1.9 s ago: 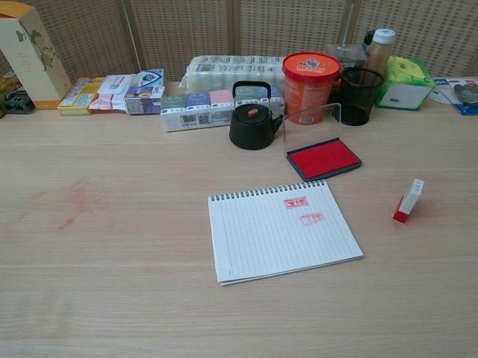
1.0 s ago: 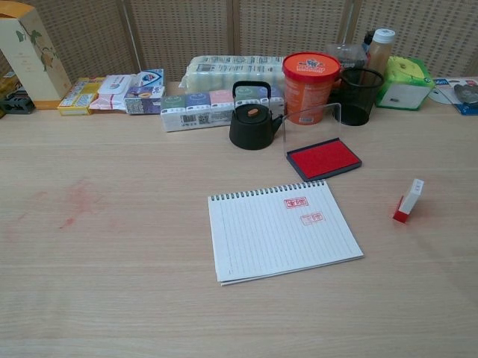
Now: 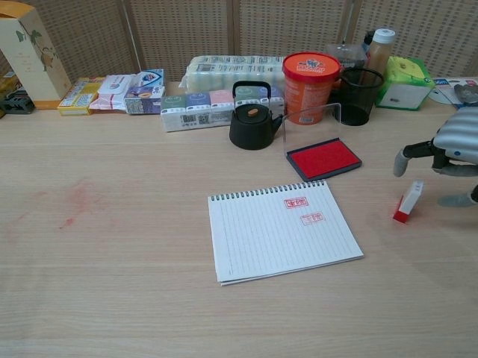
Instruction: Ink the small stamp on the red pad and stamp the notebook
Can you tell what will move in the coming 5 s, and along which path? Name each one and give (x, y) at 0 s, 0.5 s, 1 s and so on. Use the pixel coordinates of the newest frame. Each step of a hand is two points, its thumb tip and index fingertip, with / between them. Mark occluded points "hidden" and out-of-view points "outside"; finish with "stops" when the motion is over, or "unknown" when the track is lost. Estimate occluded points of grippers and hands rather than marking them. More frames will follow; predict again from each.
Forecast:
small white and red stamp: (409, 201) (409, 201) (409, 201) (409, 201) (409, 200) (409, 200) (407, 200) (397, 189) (368, 145) (348, 136) (327, 133)
five-fingered robot hand: (440, 201)/(398, 175) (429, 204)/(397, 185) (422, 203)/(397, 188) (417, 201)/(397, 188) (418, 199)/(403, 187) (417, 199)/(406, 190) (415, 199)/(406, 191) (405, 188)/(397, 179) (373, 144)/(364, 133) (354, 136)/(341, 125) (332, 130)/(321, 119)

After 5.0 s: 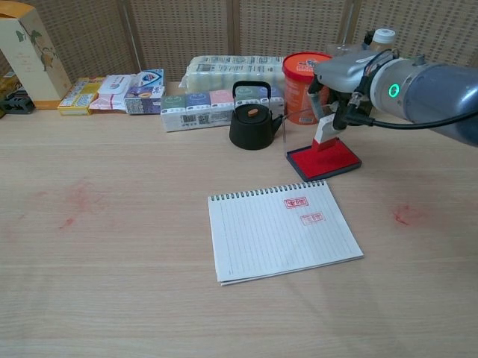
small white and red stamp: (327, 133) (325, 139) (324, 148) (323, 150) (321, 151) (321, 151) (320, 151) (314, 140) (309, 161) (289, 190) (283, 194)
five-fingered robot hand: (332, 130)/(321, 119) (328, 135)/(317, 128) (326, 144)/(318, 135) (325, 146)/(316, 137) (324, 147)/(312, 139) (323, 147)/(311, 139) (322, 148)/(311, 140) (319, 135)/(307, 125) (313, 157)/(301, 145) (288, 187)/(280, 174) (283, 192)/(274, 178)

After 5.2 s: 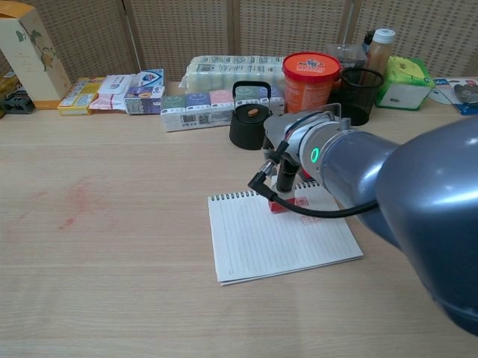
small white and red stamp: (283, 193) (255, 193) (244, 198) (243, 199) (244, 200) (245, 199) (246, 197) (247, 194) (259, 160) (261, 191) (263, 208)
five-fingered robot hand: (283, 192)/(273, 177) (253, 194)/(246, 177) (239, 199)/(235, 183) (237, 202)/(233, 185) (239, 206)/(236, 187) (240, 204)/(237, 186) (241, 202)/(239, 185) (243, 198)/(240, 181) (255, 166)/(247, 148) (258, 199)/(252, 181) (260, 214)/(254, 196)

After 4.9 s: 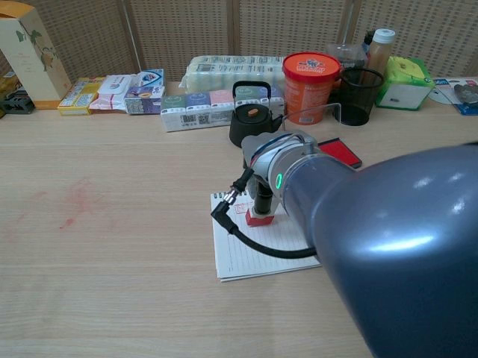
small white and red stamp: (262, 207) (267, 212) (267, 211) (267, 211) (275, 207) (295, 166) (337, 153) (376, 168) (392, 171) (391, 176) (392, 180)
spiral notebook: (282, 229) (283, 230) (283, 229) (283, 229) (288, 230) stops
five-fingered robot hand: (260, 213)/(254, 195) (261, 220)/(256, 201) (261, 219)/(257, 201) (261, 219)/(257, 201) (269, 214)/(264, 196) (290, 171)/(282, 152) (336, 155)/(327, 139) (376, 169)/(369, 156) (393, 172)/(388, 160) (393, 175)/(387, 164) (396, 177)/(385, 166)

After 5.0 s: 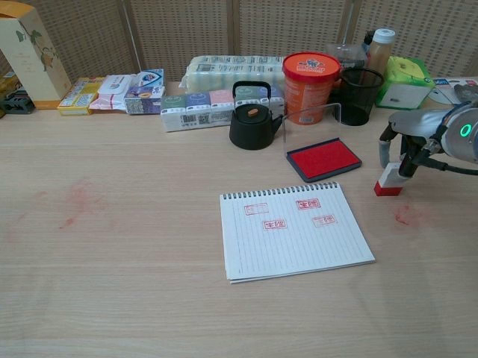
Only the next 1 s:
five-fingered robot hand: (396, 177)/(385, 166) (381, 173)/(372, 163) (379, 141)/(359, 114)

